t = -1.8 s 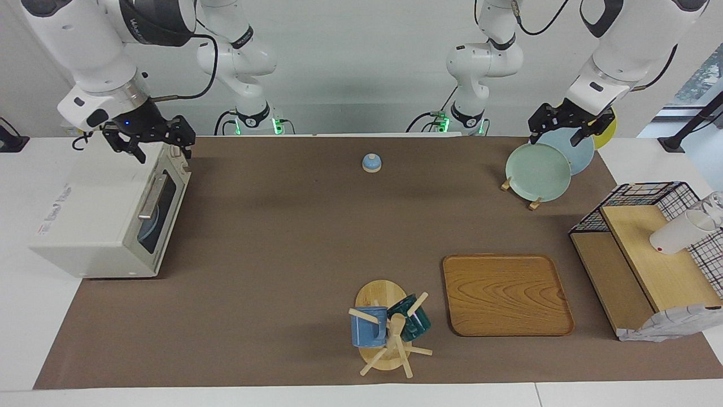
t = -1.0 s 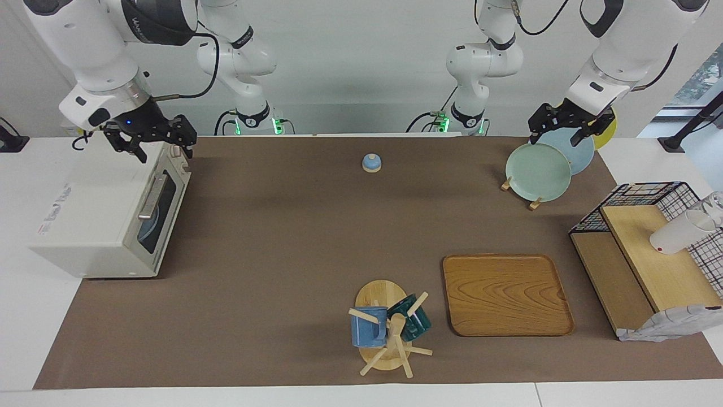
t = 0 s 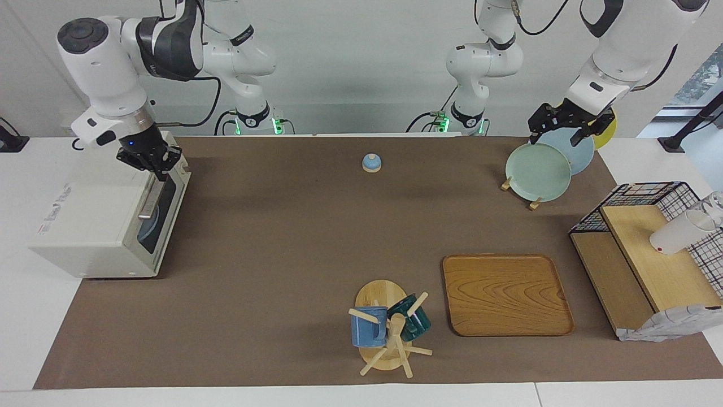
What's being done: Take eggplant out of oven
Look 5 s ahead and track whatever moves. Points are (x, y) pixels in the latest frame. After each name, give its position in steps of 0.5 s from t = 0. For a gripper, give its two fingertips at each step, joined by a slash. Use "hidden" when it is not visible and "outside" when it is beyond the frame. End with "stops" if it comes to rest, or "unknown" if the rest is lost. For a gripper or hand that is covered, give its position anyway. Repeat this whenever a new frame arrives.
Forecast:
toaster oven door: (162, 213) (162, 213) (162, 213) (162, 213) (164, 214) (178, 220) (189, 224) (193, 227) stops
light blue plate: (141, 219) (141, 219) (141, 219) (141, 219) (141, 219) (145, 219) (150, 220) (155, 221) stops
dark purple eggplant: hidden hidden hidden hidden hidden (138, 218) (145, 218) (151, 218) (156, 218) stops
robot's right gripper: (163, 179)/(163, 179) (150, 184)/(150, 184) (152, 187)/(152, 187) (153, 191)/(154, 191) (166, 193)/(166, 193) (204, 215)/(204, 215) (217, 228)/(217, 228) (226, 236)/(226, 236) (229, 238)/(229, 238) (239, 229)/(242, 229) (183, 204)/(208, 206)

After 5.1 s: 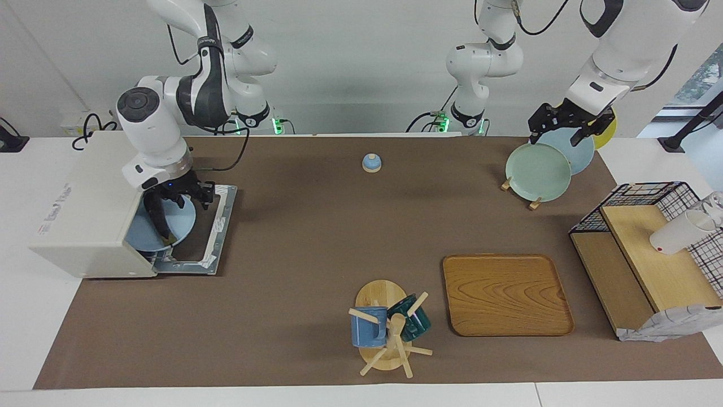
light blue plate: (160, 222) (161, 221) (162, 221) (162, 219) (201, 210) (271, 198) (325, 204) (365, 217) stops
dark purple eggplant: (157, 218) (158, 218) (161, 218) (160, 216) (199, 206) (269, 195) (324, 200) (364, 214) stops
robot's left gripper: (535, 141)/(573, 142) (535, 141)/(573, 142) (536, 141)/(574, 142) (536, 141)/(574, 142) (536, 141)/(574, 142) (538, 143)/(576, 144) (541, 144)/(579, 144) (544, 145)/(581, 145) (540, 148)/(577, 147) (488, 169)/(521, 162) (401, 206)/(427, 191)
robot's right gripper: (183, 206)/(205, 208) (185, 215)/(204, 215) (192, 218)/(203, 218) (194, 217)/(196, 217) (230, 204)/(231, 204) (302, 191)/(303, 191) (382, 199)/(383, 199) (395, 209)/(397, 209) (379, 208)/(391, 208) (306, 209)/(307, 209) (247, 228)/(247, 228)

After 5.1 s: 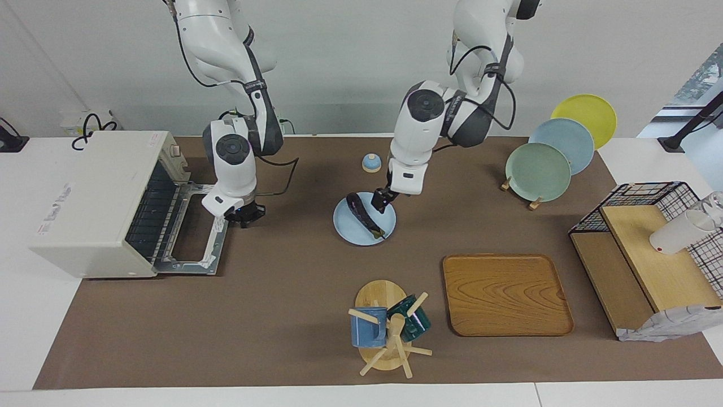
toaster oven door: (197, 228) (196, 228) (188, 225) (160, 214) stops
dark purple eggplant: (365, 215) (365, 215) (365, 215) (364, 216) (373, 218) (435, 234) (491, 264) (502, 282) (501, 289) stops
robot's left gripper: (382, 213)/(406, 197) (359, 230)/(379, 213) (356, 228)/(375, 211) (359, 223)/(367, 216) (365, 224)/(372, 218) (436, 241)/(446, 237) (488, 270)/(499, 269) (501, 290)/(511, 289) (498, 290)/(516, 289) (506, 270)/(541, 270) (527, 205)/(564, 203)
robot's right gripper: (243, 226)/(244, 226) (232, 226)/(233, 226) (222, 218)/(222, 218) (159, 195)/(160, 195) (156, 179)/(158, 179) (161, 176)/(187, 172) (148, 171)/(189, 167) stops

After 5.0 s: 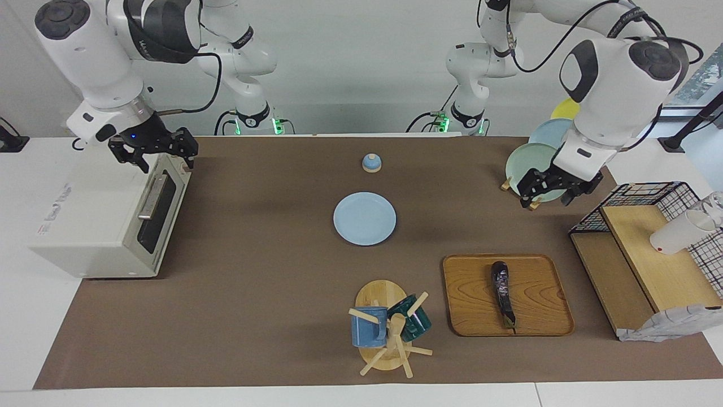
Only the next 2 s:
robot's left gripper: (527, 205)/(564, 203) (523, 160)/(560, 157) (526, 152)/(561, 149) (522, 142)/(558, 138) (524, 148)/(560, 144)

